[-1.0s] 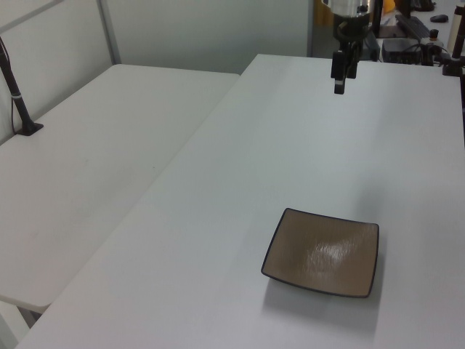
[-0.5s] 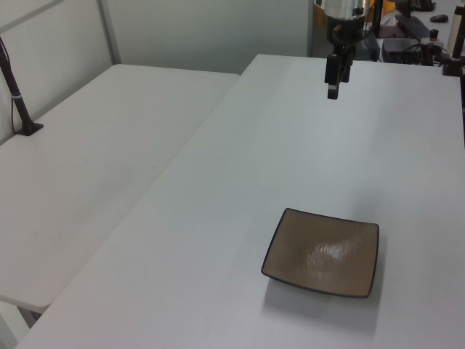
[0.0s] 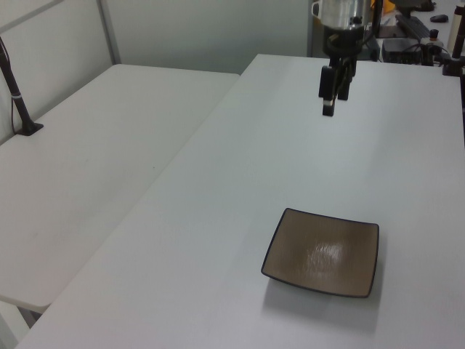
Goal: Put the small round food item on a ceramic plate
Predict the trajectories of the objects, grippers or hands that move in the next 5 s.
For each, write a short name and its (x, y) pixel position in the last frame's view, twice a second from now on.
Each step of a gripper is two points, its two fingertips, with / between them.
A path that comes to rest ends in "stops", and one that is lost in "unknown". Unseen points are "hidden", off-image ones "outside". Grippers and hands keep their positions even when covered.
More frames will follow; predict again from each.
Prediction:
small reddish-brown food item: hidden hidden hidden hidden hidden hidden hidden (276, 329) (289, 252) (316, 211) (343, 247)
gripper: (342, 102)/(328, 117) (322, 154)/(306, 168) (304, 220)/(284, 235) (284, 278)/(264, 296) (292, 346)/outside outside outside (275, 341)/(273, 345) (289, 256)/(287, 259) (317, 218)/(315, 222) (329, 222)/(319, 246)

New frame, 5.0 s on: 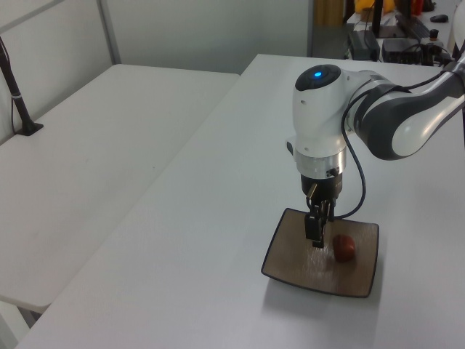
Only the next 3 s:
small reddish-brown food item: (344, 248) (346, 263) stops
gripper: (329, 222)/(319, 246) (327, 210)/(315, 238) (355, 174)/(352, 204) (365, 117)/(359, 140) (355, 92)/(343, 105) stops

